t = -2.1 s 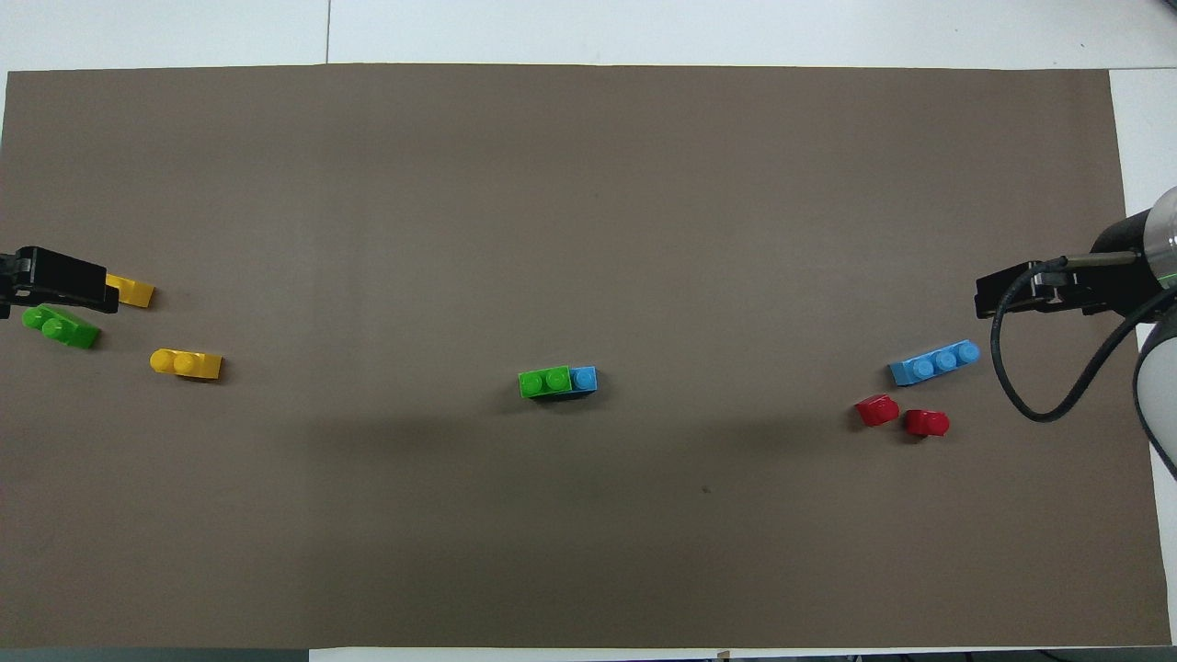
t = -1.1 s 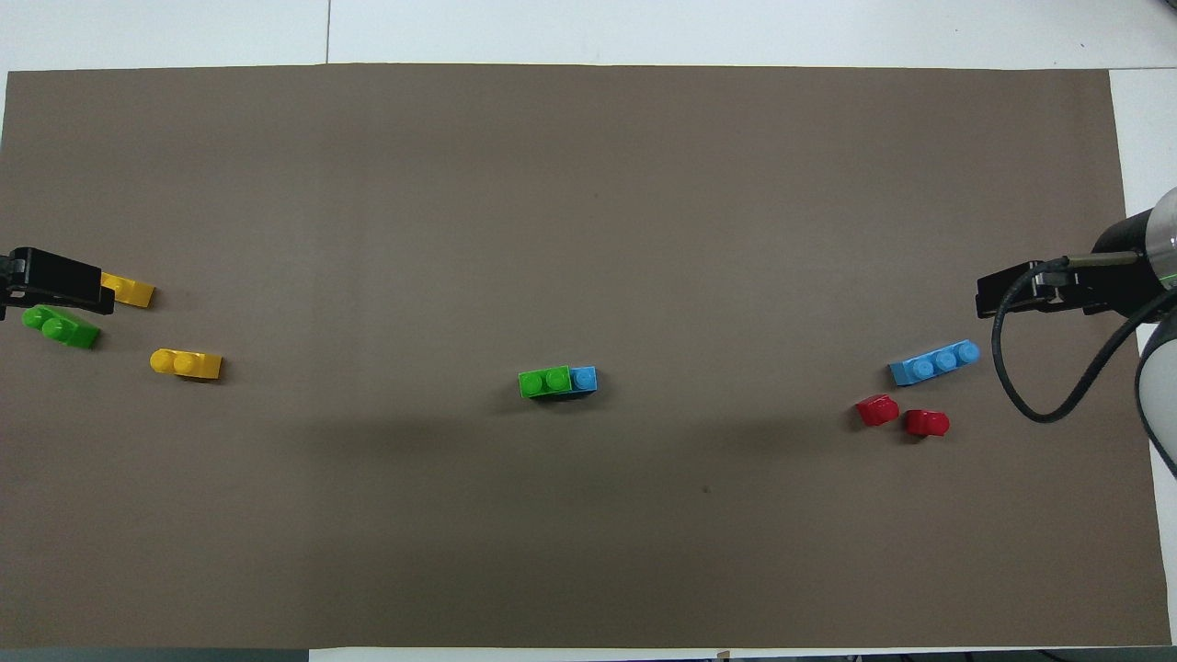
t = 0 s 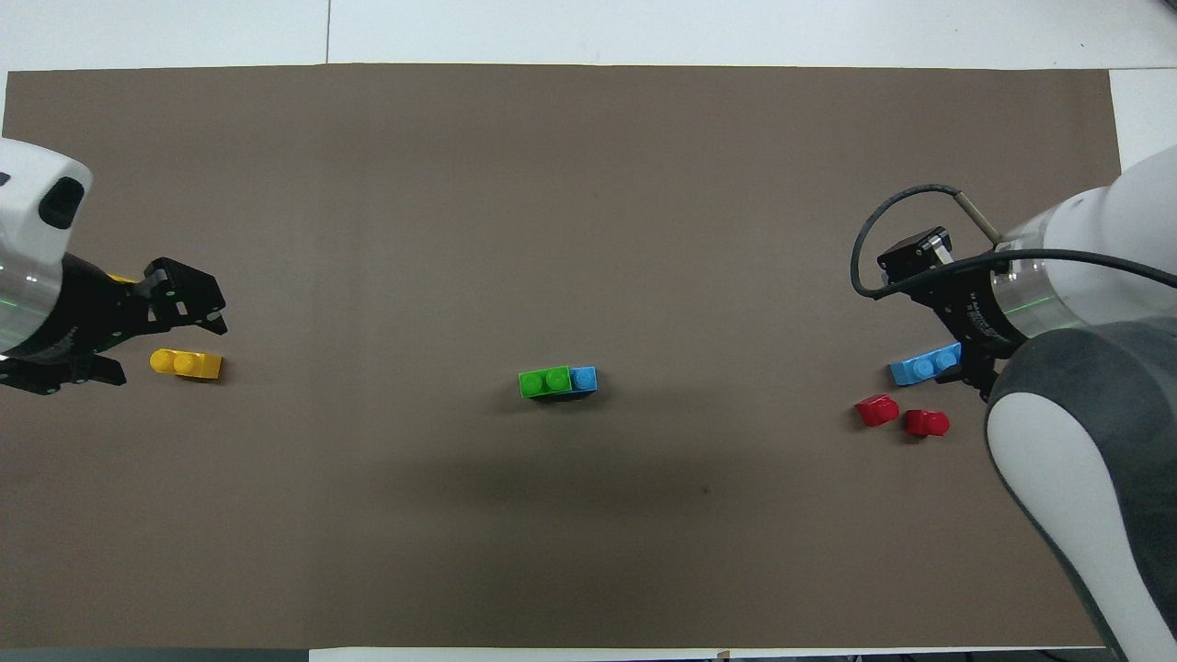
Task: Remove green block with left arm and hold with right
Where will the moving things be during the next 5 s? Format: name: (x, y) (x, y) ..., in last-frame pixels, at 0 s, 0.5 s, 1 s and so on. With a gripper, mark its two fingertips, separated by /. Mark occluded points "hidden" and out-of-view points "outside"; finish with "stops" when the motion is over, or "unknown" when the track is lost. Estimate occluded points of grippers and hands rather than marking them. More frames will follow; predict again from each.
robot's left gripper: (212, 322)/(117, 369) (311, 332)/(252, 409) (384, 339)/(370, 426) (454, 348)/(465, 428) (482, 338)/(503, 409) (499, 345)/(521, 412) (509, 350)/(534, 415) (526, 364)/(547, 428) (525, 362)/(546, 426) (525, 364)/(546, 428) (527, 366)/(536, 395)
robot's right gripper: (944, 370)/(884, 295) (821, 389)/(797, 308) (722, 388)/(712, 313) (662, 389)/(653, 316) (643, 396)/(634, 327) (625, 404)/(618, 338) (600, 415)/(593, 350) (586, 414)/(580, 355) (586, 401)/(583, 361) (584, 391)/(583, 367) (586, 390)/(585, 366)

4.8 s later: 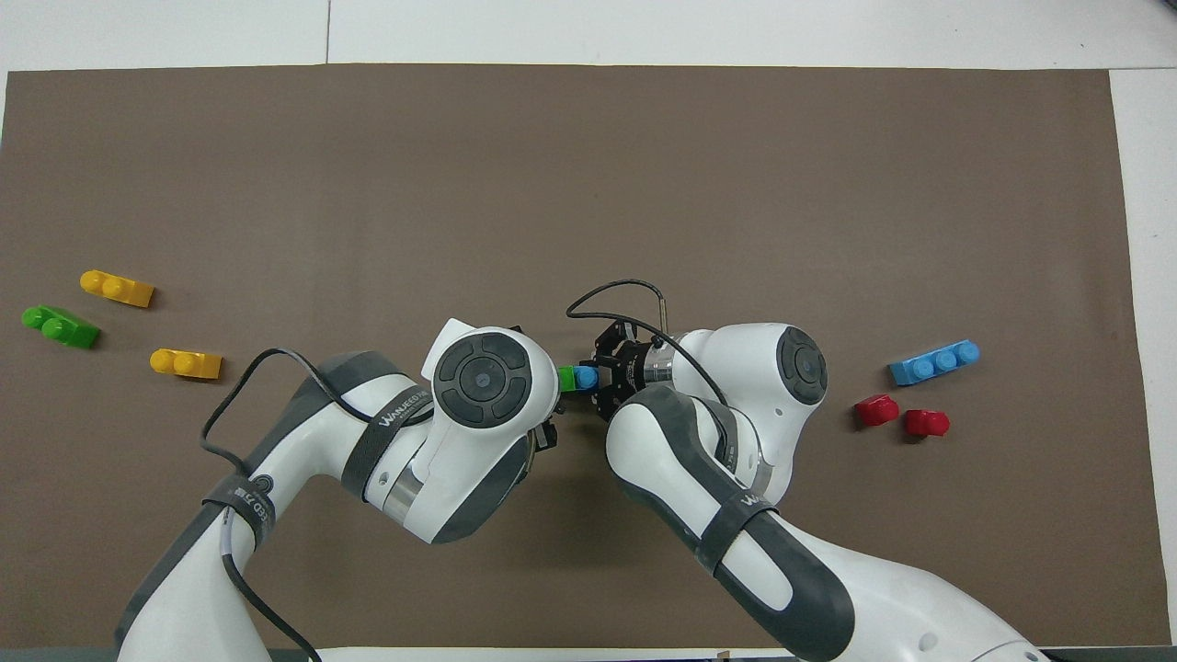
green block: (550, 381) (550, 379) (540, 371) (509, 352) (382, 324) (257, 309) (218, 301) (205, 288) (222, 281) stops
long blue block: (563, 381) (563, 378) (563, 375) (565, 370) (667, 297) (828, 269) (837, 282) (847, 285) (841, 294) stops
robot's left gripper: (526, 365)/(541, 410) (528, 368)/(536, 393) (526, 359)/(535, 385) (483, 343)/(494, 371) (358, 309)/(362, 338) (230, 290)/(227, 318) (191, 278)/(183, 305) (184, 267)/(174, 291) (205, 258)/(194, 281) (213, 254)/(200, 276) (229, 230)/(188, 281)
robot's right gripper: (586, 389)/(585, 366) (586, 390)/(585, 366) (586, 384)/(585, 360) (588, 380)/(587, 357) (690, 310)/(687, 284) (853, 280)/(849, 254) (855, 292)/(850, 268) (869, 293)/(865, 270) (864, 301)/(855, 262) (919, 304)/(898, 232) (1013, 309)/(964, 236)

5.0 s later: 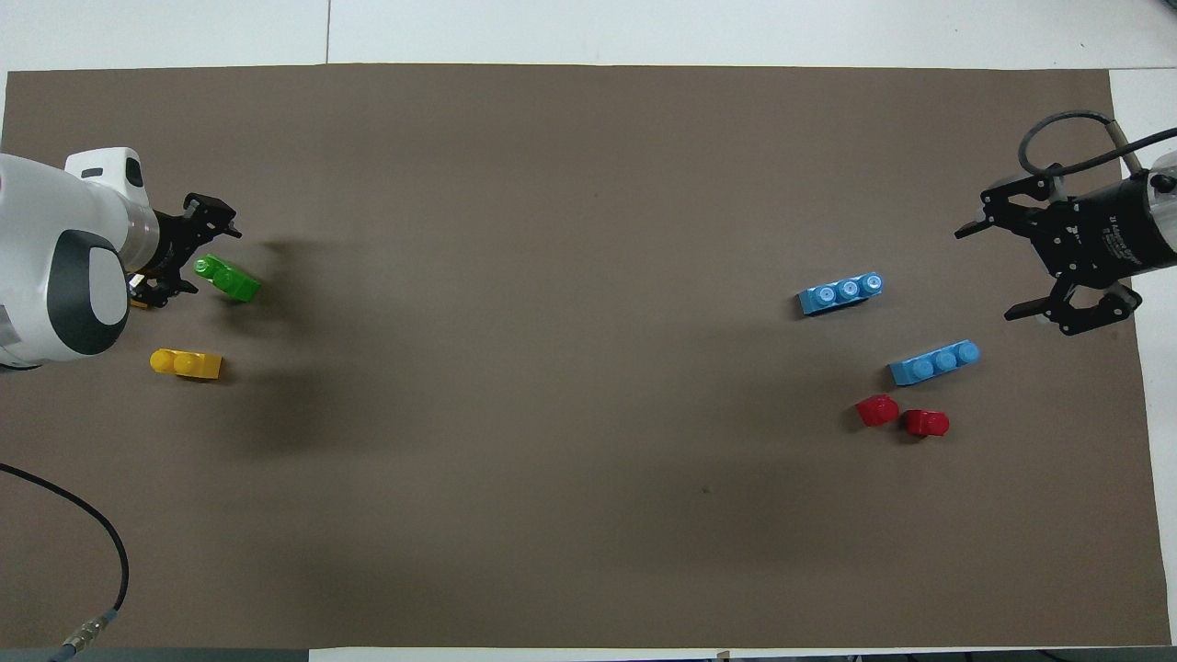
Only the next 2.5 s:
robot's left gripper: (229, 231)/(189, 282) (240, 231)/(181, 274) (200, 258)/(117, 284) (136, 334)/(33, 346) (105, 319)/(0, 336) (97, 322)/outside
robot's right gripper: (1009, 309)/(962, 235) (1074, 303)/(977, 288) (1077, 279)/(980, 275) stops

